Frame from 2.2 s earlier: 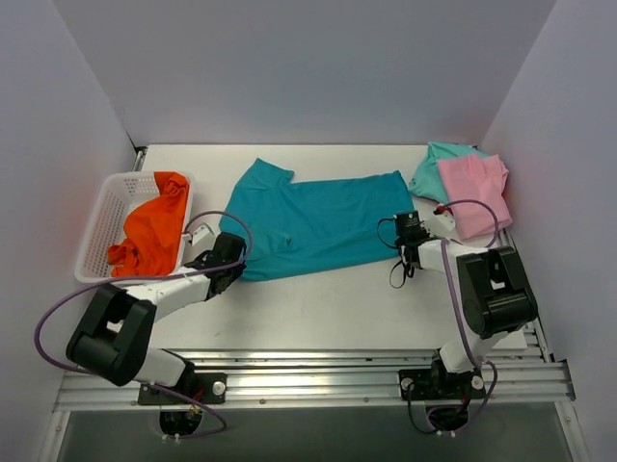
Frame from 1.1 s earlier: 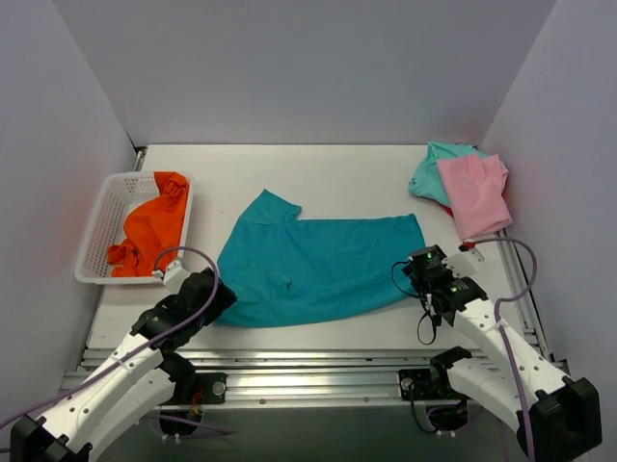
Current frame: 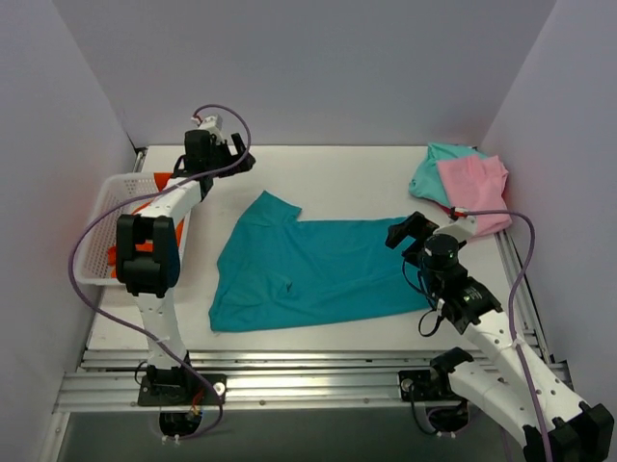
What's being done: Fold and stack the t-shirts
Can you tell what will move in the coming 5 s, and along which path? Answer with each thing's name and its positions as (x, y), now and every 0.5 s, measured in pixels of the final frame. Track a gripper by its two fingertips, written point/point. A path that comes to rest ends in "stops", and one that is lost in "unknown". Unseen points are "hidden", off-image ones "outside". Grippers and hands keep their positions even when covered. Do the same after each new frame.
teal t-shirt: (312, 269) (312, 269) (312, 269) (312, 269) (312, 269) (312, 269) (312, 269) (312, 269) (315, 267) (321, 261) (323, 262)
robot's left gripper: (229, 164)/(254, 158) (247, 187)/(268, 179) (257, 192)/(275, 186) (265, 196)/(269, 195) (265, 199)/(265, 199) (264, 199)/(264, 199) (264, 200)/(264, 200) (265, 199)/(265, 199) (264, 200)/(264, 200) (257, 186)/(257, 186) (263, 199)/(263, 199)
robot's right gripper: (391, 227)/(417, 242) (393, 227)/(421, 242) (393, 227)/(420, 242) (395, 227)/(422, 243) (391, 226)/(417, 243) (395, 201)/(419, 217) (402, 208)/(424, 223) (411, 215)/(412, 215) (411, 208)/(411, 208) (413, 193)/(413, 193) (415, 194)/(415, 194)

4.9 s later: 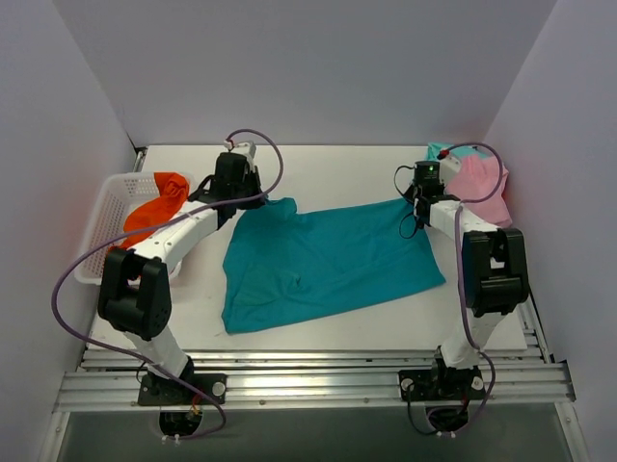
teal t-shirt: (323, 261) (325, 270) (326, 280) stops
robot's left gripper: (264, 197)/(264, 197) (256, 221)/(256, 221) (264, 276)/(277, 278) (247, 275)/(280, 272) (272, 263)/(281, 262) (278, 265)/(286, 265) (270, 263)/(279, 262) (275, 268)/(282, 267) (280, 267)/(280, 267) (281, 261)/(281, 261) (275, 261)/(293, 261)
robot's right gripper: (414, 193)/(414, 193) (419, 207)/(419, 207) (419, 235)/(432, 246) (426, 222)/(449, 245) (427, 218)/(451, 241) (427, 218)/(451, 241) (426, 219)/(449, 241) stops

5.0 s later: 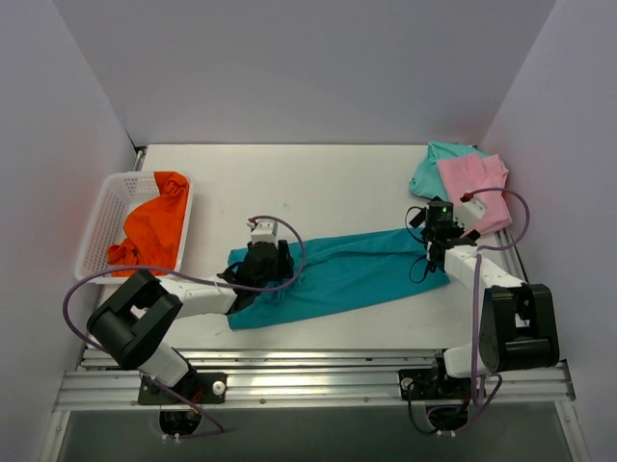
teal t-shirt: (329, 279) (329, 279) (330, 279) (330, 279) (330, 279) (330, 279) (330, 279) (330, 279) (328, 284) (317, 288) (317, 288)
robot's left gripper: (275, 261)/(293, 260) (281, 260)/(297, 260) (285, 260)/(294, 260) (289, 258)/(298, 259) (267, 243)/(281, 243) (284, 272)/(294, 273) (287, 269)/(295, 270) (291, 270)/(291, 270) (293, 306)/(322, 313) (254, 304)/(285, 300) (243, 297)/(274, 289)
robot's right gripper: (423, 222)/(447, 244) (422, 225)/(445, 247) (422, 225)/(445, 246) (422, 225)/(445, 246) (422, 224)/(445, 246) (421, 224)/(444, 245) (420, 225)/(443, 247) (420, 225)/(443, 247) (420, 225)/(443, 246) (414, 224)/(437, 244) (393, 233)/(393, 233)

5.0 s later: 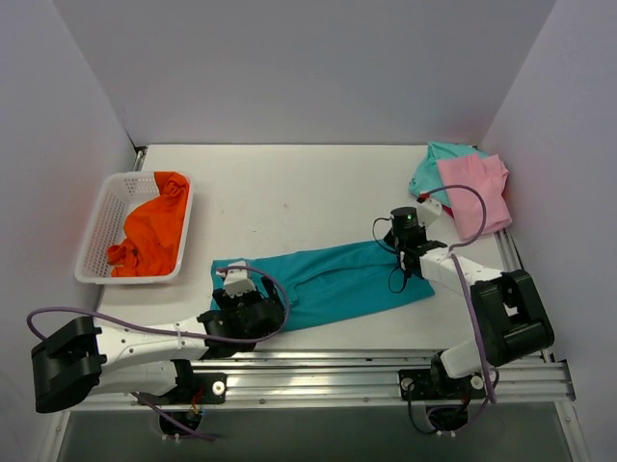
teal t-shirt: (317, 288) (313, 288) (296, 280) (286, 283) (284, 290) (286, 292) (289, 286) (294, 259) (293, 243) stops
robot's left gripper: (243, 297)/(274, 289) (246, 284)/(252, 281) (264, 241)/(267, 239) (275, 190)/(276, 189) (239, 160)/(266, 151) (262, 247)/(262, 247) (269, 230)/(269, 230) (282, 186)/(282, 185) (290, 169)/(303, 162) (248, 114)/(277, 108) (241, 301)/(270, 296)
robot's right gripper: (393, 234)/(393, 234) (389, 257)/(389, 257) (336, 299)/(336, 299) (322, 320)/(323, 320) (295, 318)/(330, 321) (329, 285)/(330, 286) (350, 265)/(351, 266) (376, 244)/(377, 245) (371, 244)/(376, 246) (351, 246)/(383, 255) (332, 270)/(361, 276)

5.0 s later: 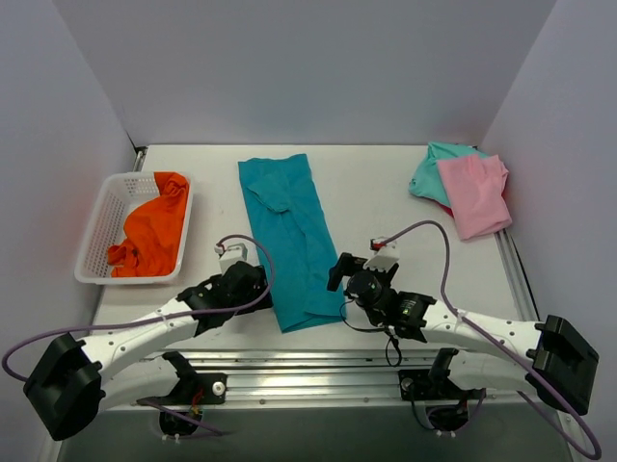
teal t-shirt: (290, 243) (290, 243) (291, 243) (292, 245) (290, 250) (284, 247) (283, 226) (284, 222) stops
robot's left gripper: (241, 302)/(270, 296) (259, 314)/(287, 308) (274, 314)/(297, 308) (293, 314)/(293, 314) (272, 321)/(272, 321) (258, 310)/(258, 310) (256, 259)/(256, 259) (243, 238)/(265, 222) (228, 205)/(250, 185) (262, 242)/(287, 229) (270, 245)/(290, 235)
robot's right gripper: (332, 270)/(361, 276) (327, 290)/(354, 295) (321, 301)/(347, 305) (339, 307)/(341, 308) (340, 321)/(340, 321) (322, 299)/(322, 299) (324, 248)/(324, 248) (307, 215)/(322, 218) (317, 168)/(348, 177) (337, 205)/(367, 213) (338, 203)/(368, 212)

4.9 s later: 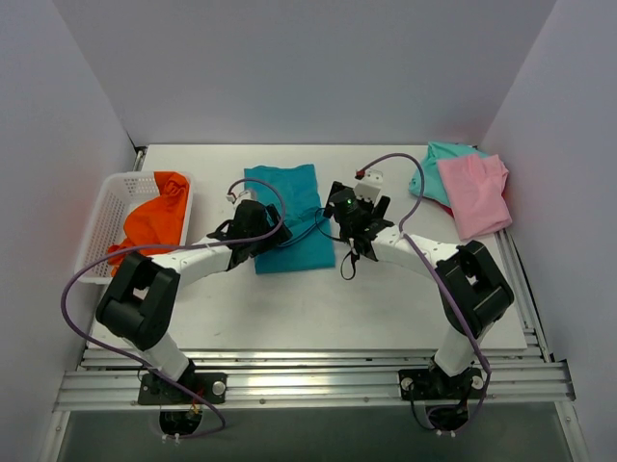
robot's left gripper: (269, 245)/(291, 233) (278, 239)/(283, 237) (278, 237)/(278, 237) (255, 219)/(255, 219) (233, 216)/(253, 201) (239, 251)/(261, 236) (245, 268)/(267, 253) (245, 269)/(267, 254) (246, 271)/(267, 256) (250, 269)/(264, 260) (258, 266)/(258, 266)
robot's right gripper: (337, 203)/(367, 212) (344, 205)/(374, 215) (346, 208)/(376, 218) (347, 208)/(376, 218) (348, 209)/(377, 220) (338, 229)/(364, 239) (299, 262)/(322, 267) (307, 256)/(332, 261) (309, 261)/(335, 266) (302, 257)/(325, 262) (313, 265)/(313, 265)

